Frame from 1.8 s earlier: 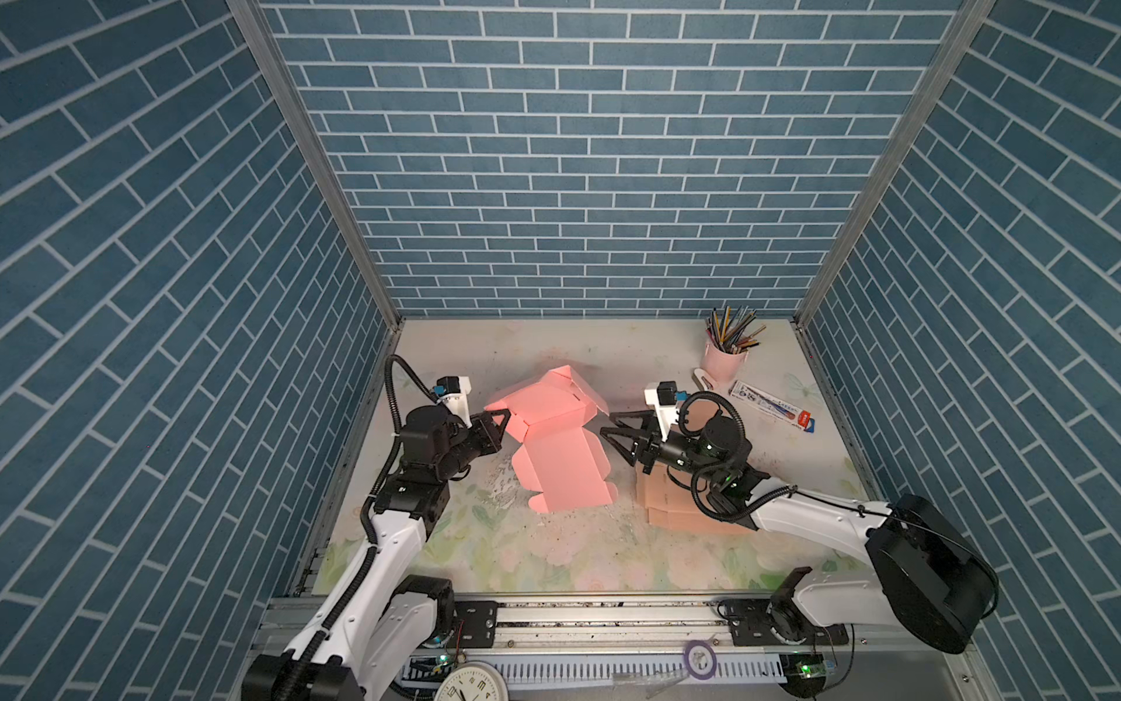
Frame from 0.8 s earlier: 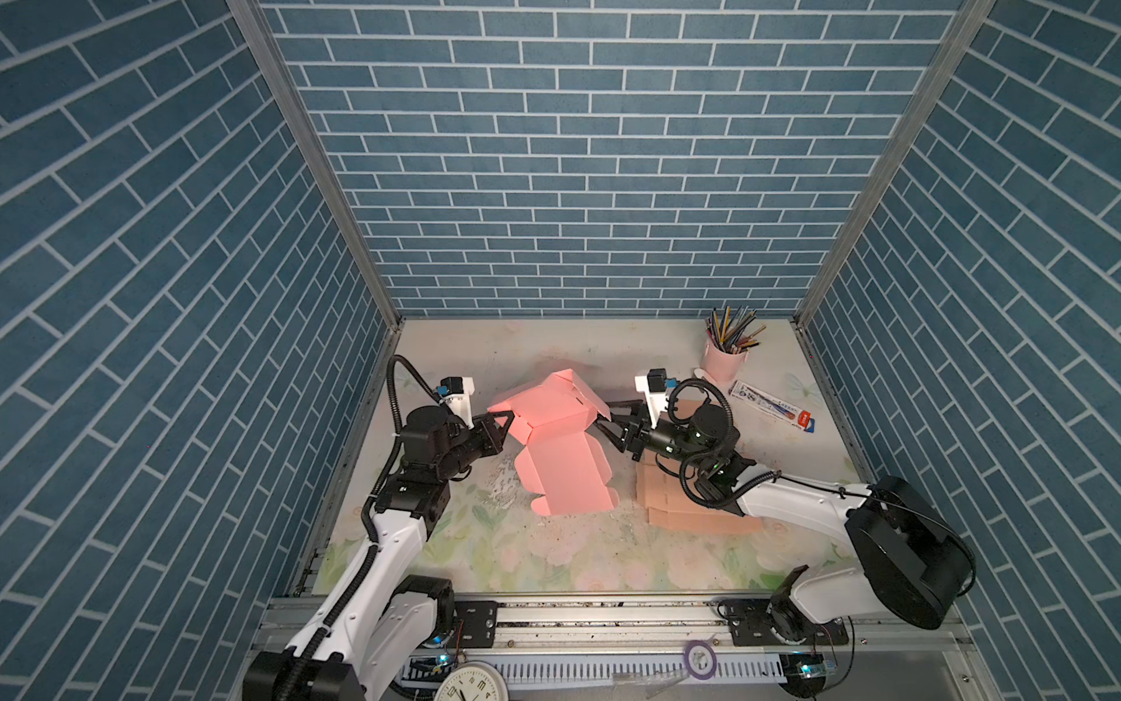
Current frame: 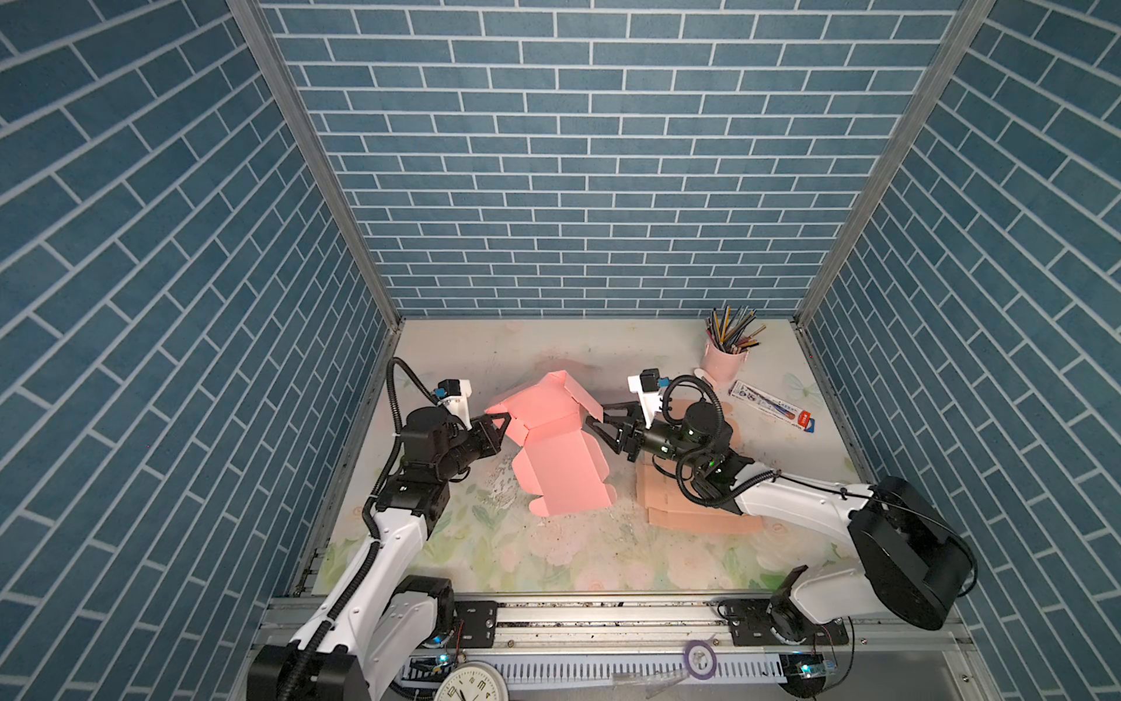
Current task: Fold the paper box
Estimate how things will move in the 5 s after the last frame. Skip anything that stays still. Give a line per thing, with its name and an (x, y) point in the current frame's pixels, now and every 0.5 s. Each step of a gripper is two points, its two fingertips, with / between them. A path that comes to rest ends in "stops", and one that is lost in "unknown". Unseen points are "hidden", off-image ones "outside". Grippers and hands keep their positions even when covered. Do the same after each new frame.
pink paper box: (557, 442) (557, 449) (557, 456) (563, 463) (564, 465) (565, 466) stops
robot's left gripper: (508, 416)/(509, 416) (500, 419)/(502, 419) (513, 428)/(514, 428) (521, 433)/(523, 432) (524, 434)/(525, 434) (522, 439)/(523, 438) stops
robot's right gripper: (587, 419)/(595, 409) (619, 427)/(628, 417) (608, 410)/(616, 400) (597, 418)/(602, 410) (586, 425)/(589, 420) (569, 422)/(578, 413) (566, 415)/(577, 407) (569, 410)/(574, 407) (576, 409)/(577, 408) (577, 408)/(578, 408) (572, 422)/(581, 413)

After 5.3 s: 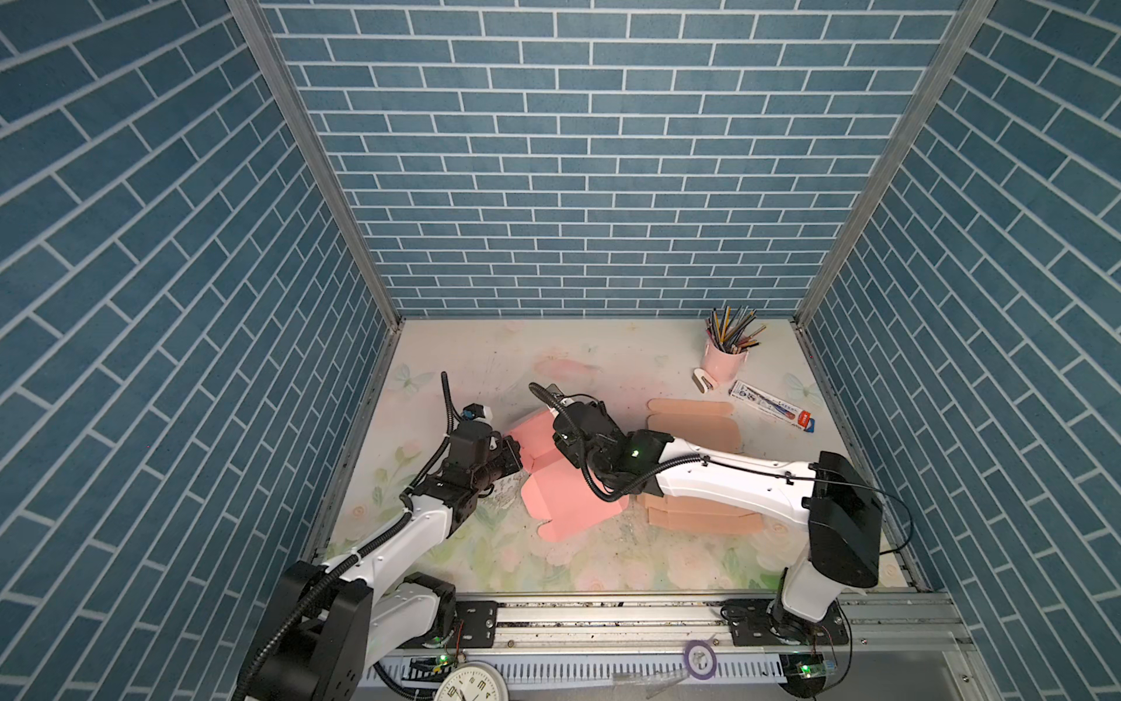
pink paper box: (566, 473) (569, 470) (566, 491) (564, 499) (562, 501) (562, 501) (562, 501) (560, 497) (560, 490) (561, 483) (566, 473)
robot's left gripper: (517, 446)/(518, 445) (527, 431)/(529, 431) (537, 447)/(539, 447) (535, 454)/(537, 454) (528, 460)/(536, 461) (522, 467)/(537, 469) (518, 471)/(534, 472) (516, 472)/(533, 473) (524, 460)/(548, 458) (525, 457)/(555, 454) (514, 480)/(546, 476)
robot's right gripper: (562, 426)/(581, 409) (576, 390)/(601, 375) (565, 428)/(585, 416) (560, 448)/(576, 437) (561, 454)/(577, 443) (552, 456)/(572, 439) (552, 458)/(572, 440) (562, 455)/(578, 440) (577, 440)/(594, 428) (592, 434)/(609, 424) (601, 444)/(617, 435)

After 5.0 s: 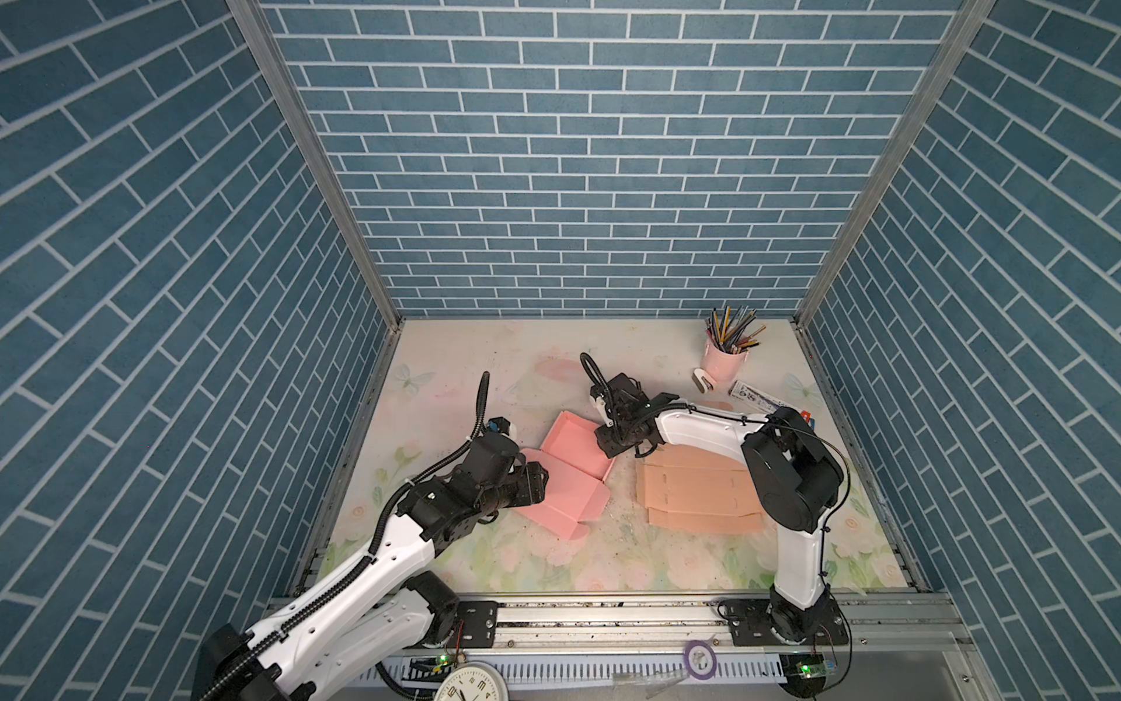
robot's left gripper: (516, 478)/(547, 475) (502, 494)/(536, 482) (508, 516)/(537, 501) (533, 504)/(547, 495) (536, 497)/(542, 493) (535, 493)/(536, 491) (537, 468)/(538, 468) (542, 459)/(543, 459) (546, 472)/(547, 473) stops
robot's right gripper: (600, 444)/(617, 435) (603, 446)/(619, 438) (602, 445)/(617, 437) (601, 445)/(617, 437) (603, 448)/(622, 438) (614, 451)/(635, 441) (624, 444)/(646, 431) (596, 429)/(612, 401) (587, 434)/(590, 404) (572, 444)/(571, 417) (571, 443)/(570, 434)

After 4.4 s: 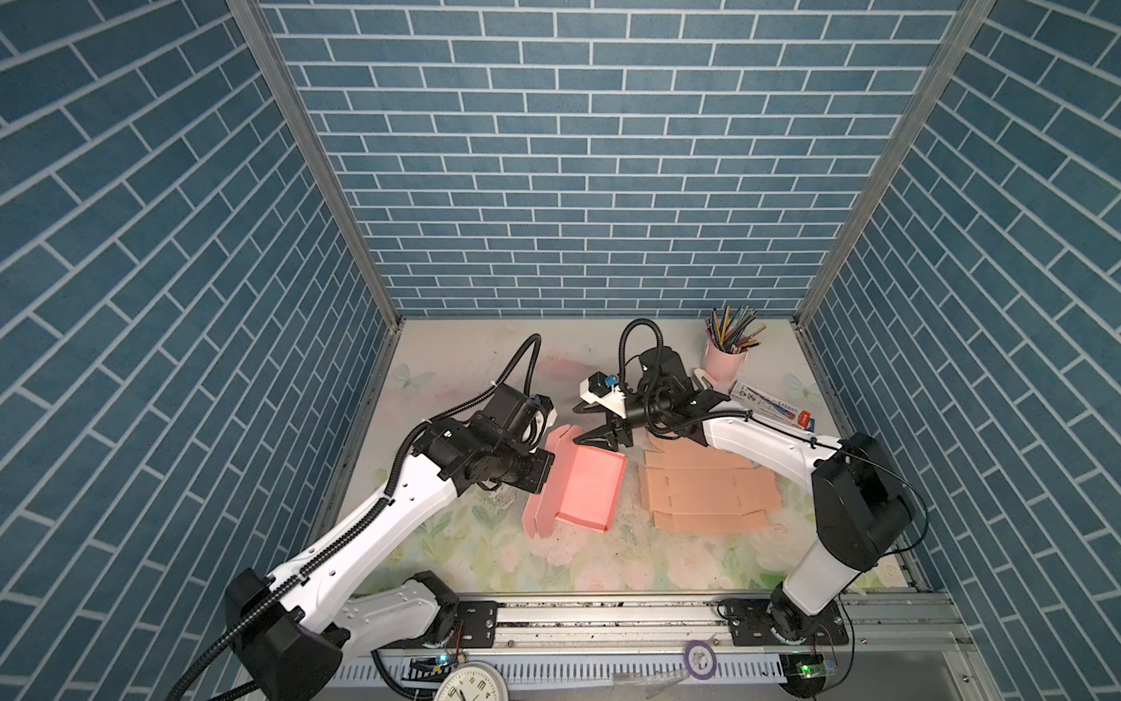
pink paper box: (576, 484) (574, 487) (572, 491) (583, 482) (584, 471) (582, 467) (580, 463) (578, 458) (572, 449) stops
robot's left gripper: (546, 473)/(547, 473) (545, 471)/(546, 472) (536, 466)/(549, 470) (517, 472)/(545, 474) (524, 475)/(544, 474) (524, 473)/(540, 473) (526, 466)/(538, 465) (532, 465)/(533, 465) (531, 447)/(532, 447) (531, 432)/(531, 432) (535, 439)/(536, 439)
robot's right gripper: (574, 440)/(574, 412) (571, 445)/(570, 431) (572, 438)/(572, 437) (598, 435)/(599, 435) (607, 430)/(607, 430) (607, 427)/(607, 427) (607, 427)/(607, 427) (608, 427)/(609, 427) (594, 416)/(597, 413) (592, 411)/(595, 409) (598, 426)/(601, 423)

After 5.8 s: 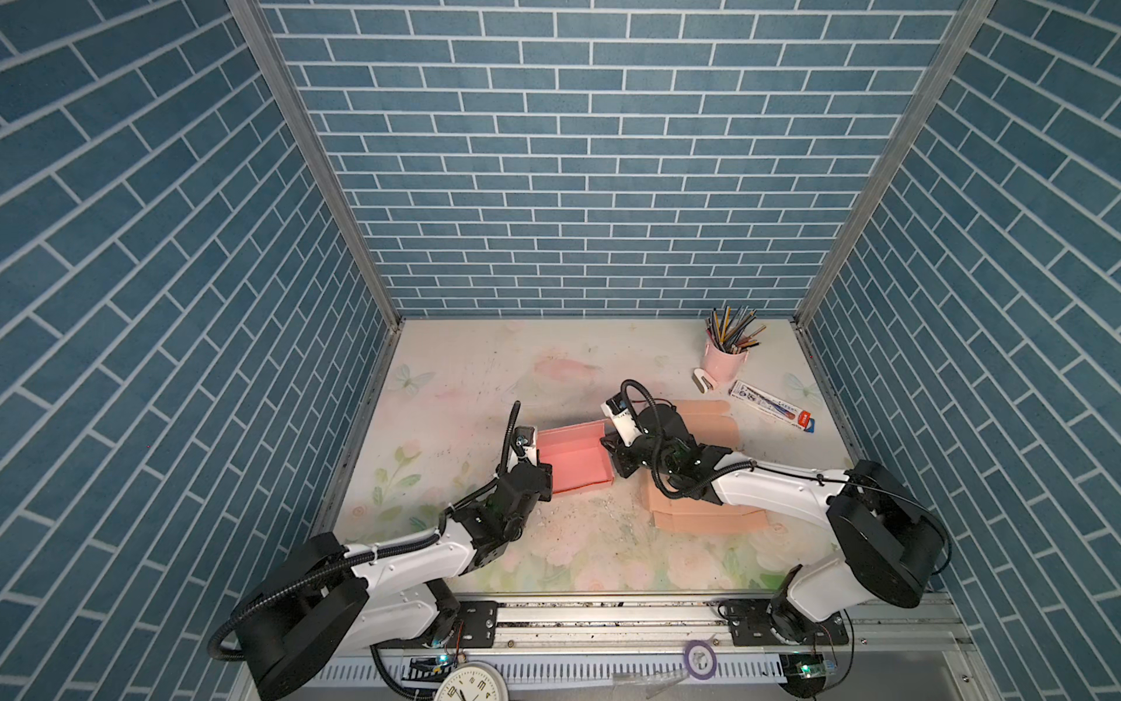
pink paper box: (575, 457) (579, 463) (586, 461) (587, 461) (587, 461) (590, 459) (594, 457) (600, 454) stops
robot's left gripper: (537, 452)/(538, 452) (542, 460)/(543, 460) (547, 462)/(548, 462) (549, 462)/(550, 462) (550, 462)/(550, 462) (552, 461)/(553, 462) (557, 460)/(558, 460) (567, 469)/(567, 469) (569, 472)/(569, 472) (568, 476)/(582, 480) (561, 491)/(600, 504)
robot's right gripper: (601, 441)/(604, 439) (613, 458)/(617, 455) (641, 467)/(646, 464) (648, 439)/(652, 438) (630, 434)/(633, 434) (614, 436)/(615, 436) (617, 442)/(618, 442) (627, 462)/(628, 462) (652, 473)/(665, 467) (647, 438)/(663, 431) (628, 425)/(643, 417)

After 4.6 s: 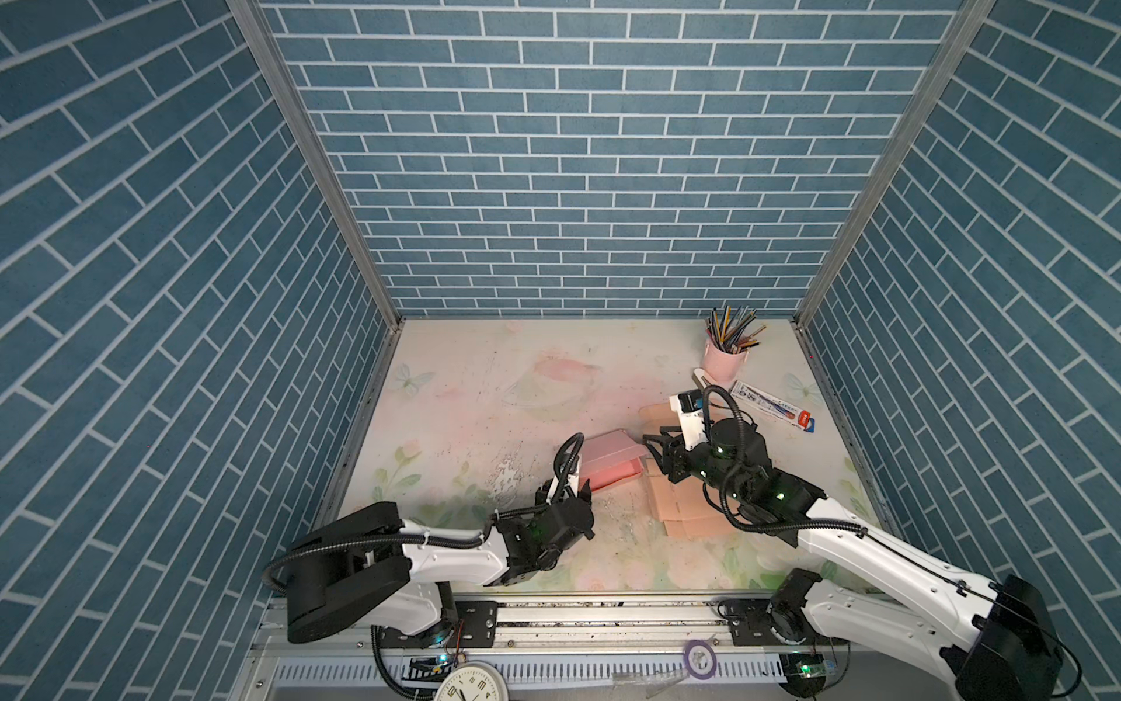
pink paper box: (608, 459) (604, 460) (600, 461) (599, 463) (599, 468) (593, 470) (584, 472) (582, 477) (580, 478) stops
robot's left gripper: (568, 477)/(588, 482) (560, 493)/(598, 507) (549, 453)/(584, 456) (553, 461)/(583, 464) (553, 470)/(579, 472) (548, 470)/(571, 471) (534, 467)/(556, 467) stops
robot's right gripper: (644, 438)/(659, 431) (625, 423)/(640, 416) (621, 439)/(635, 433) (620, 452)/(633, 446) (623, 462)/(636, 456) (621, 466)/(634, 460) (604, 472)/(617, 466) (614, 462)/(630, 455) (608, 471)/(622, 466) (598, 474)/(609, 470) (596, 476)/(609, 471)

